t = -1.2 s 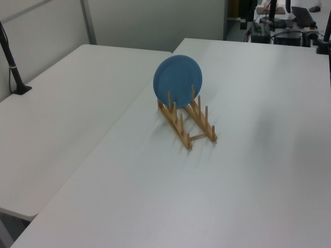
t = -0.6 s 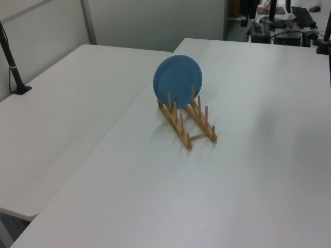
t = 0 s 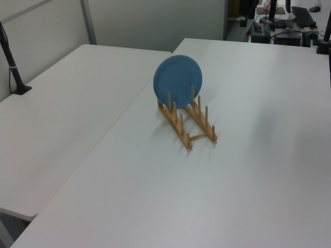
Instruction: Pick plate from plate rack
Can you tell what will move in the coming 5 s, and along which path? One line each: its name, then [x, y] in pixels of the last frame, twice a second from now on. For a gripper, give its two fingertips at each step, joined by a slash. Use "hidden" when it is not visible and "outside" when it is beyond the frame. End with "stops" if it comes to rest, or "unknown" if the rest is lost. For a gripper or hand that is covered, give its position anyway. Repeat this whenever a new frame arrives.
blue plate: [177, 82] [177, 82] [177, 82] [177, 82] [177, 82] [175, 80] [170, 73] [169, 57] [181, 34] [207, 42] [236, 67]
wooden plate rack: [183, 112] [183, 112] [183, 112] [183, 112] [183, 112] [180, 112] [176, 112] stops
gripper: [251, 20]/[243, 27] [250, 20]/[243, 27] [232, 18]/[226, 25] [209, 26]/[208, 35] [188, 49]/[188, 58] [179, 55]/[179, 59] [177, 51]/[177, 52] [177, 35]/[177, 37] [193, 11]/[192, 12] [223, 22]/[222, 23] [243, 53]/[243, 53]

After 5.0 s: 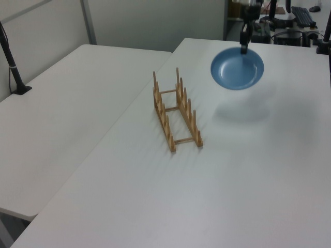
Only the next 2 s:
blue plate: [237, 68] [234, 89] [232, 96] stops
gripper: [243, 54]/[243, 54] [242, 78]/[241, 78] [242, 83]/[240, 84] [247, 75]/[241, 79] [238, 41]/[231, 51]

